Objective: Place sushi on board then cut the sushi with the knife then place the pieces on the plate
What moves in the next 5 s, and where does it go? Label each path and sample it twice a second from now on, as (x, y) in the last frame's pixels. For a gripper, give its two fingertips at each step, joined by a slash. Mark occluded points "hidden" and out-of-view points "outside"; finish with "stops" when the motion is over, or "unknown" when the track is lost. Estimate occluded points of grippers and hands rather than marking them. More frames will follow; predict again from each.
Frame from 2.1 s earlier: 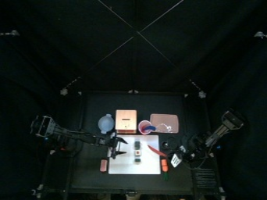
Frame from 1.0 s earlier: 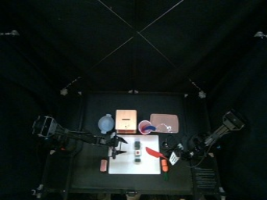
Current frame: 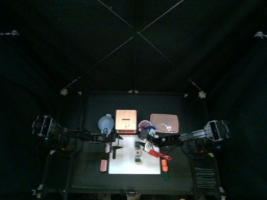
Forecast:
large green sushi piece: (137, 145) (137, 145) (137, 145) (137, 145) (137, 145) (137, 145) (136, 141) (152, 131) (160, 125) (162, 124) (160, 123)
robot's right gripper: (138, 144)/(140, 136) (137, 145)/(139, 138) (138, 146)/(140, 138) (137, 147)/(139, 138) (136, 148)/(138, 141) (136, 146)/(137, 141) (136, 142)/(138, 137) (153, 132)/(156, 127) (163, 127)/(166, 123) (162, 124)/(165, 121) (158, 124)/(164, 120)

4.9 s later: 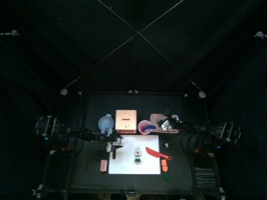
white sushi piece with red centre: (138, 153) (138, 153) (138, 153) (138, 153) (138, 153) (138, 153) (138, 153) (139, 153) (140, 153) (139, 150) (151, 133)
robot's right gripper: (159, 125)/(164, 121) (161, 119)/(167, 115) (155, 143)/(157, 136) (143, 153)/(145, 144) (136, 154)/(139, 144) (135, 156)/(137, 146) (135, 157)/(137, 147) (138, 158)/(140, 149) (138, 157)/(140, 149) (136, 153)/(139, 146) (145, 140)/(149, 133)

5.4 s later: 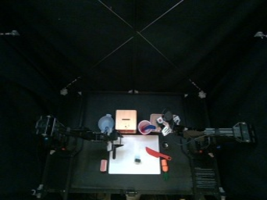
white sushi piece with red centre: (160, 120) (163, 123) (166, 125) (168, 127) stops
small green sushi piece: (138, 160) (138, 160) (138, 160) (138, 160) (138, 161) (138, 161) (138, 160) (144, 154) (161, 141) (165, 133) (169, 125)
robot's right gripper: (157, 125)/(162, 120) (164, 126)/(170, 122) (163, 128)/(169, 124) (157, 144)/(161, 137) (145, 161)/(147, 152) (138, 164)/(139, 155) (135, 166)/(136, 157) (139, 157)/(141, 151) (161, 142)/(164, 137) (168, 122)/(172, 120) (169, 121)/(174, 119)

